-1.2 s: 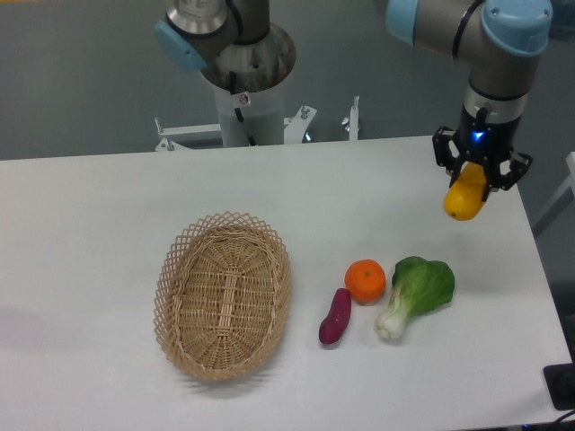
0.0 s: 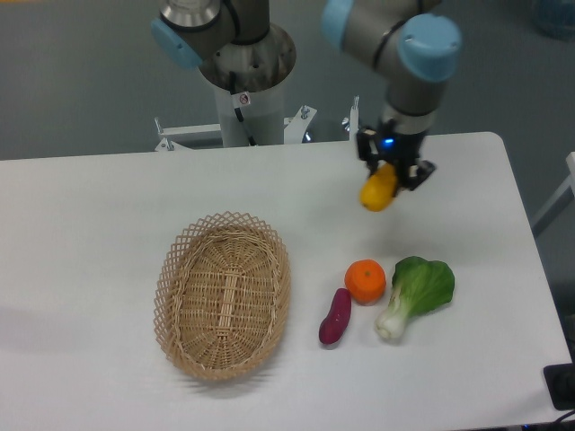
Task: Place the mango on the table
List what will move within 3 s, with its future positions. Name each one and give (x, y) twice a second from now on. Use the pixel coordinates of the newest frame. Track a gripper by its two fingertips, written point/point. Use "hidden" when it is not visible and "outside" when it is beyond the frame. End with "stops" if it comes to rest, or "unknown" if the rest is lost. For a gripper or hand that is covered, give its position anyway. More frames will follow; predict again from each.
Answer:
yellow mango: (380, 187) (325, 197) (310, 199) (302, 190) (296, 181) stops
gripper: (395, 192)/(375, 180) (332, 205)/(315, 193) (319, 204)/(304, 191) (333, 211)/(301, 184) (398, 221)/(357, 196) (494, 191)/(445, 165) (538, 157)/(490, 130)

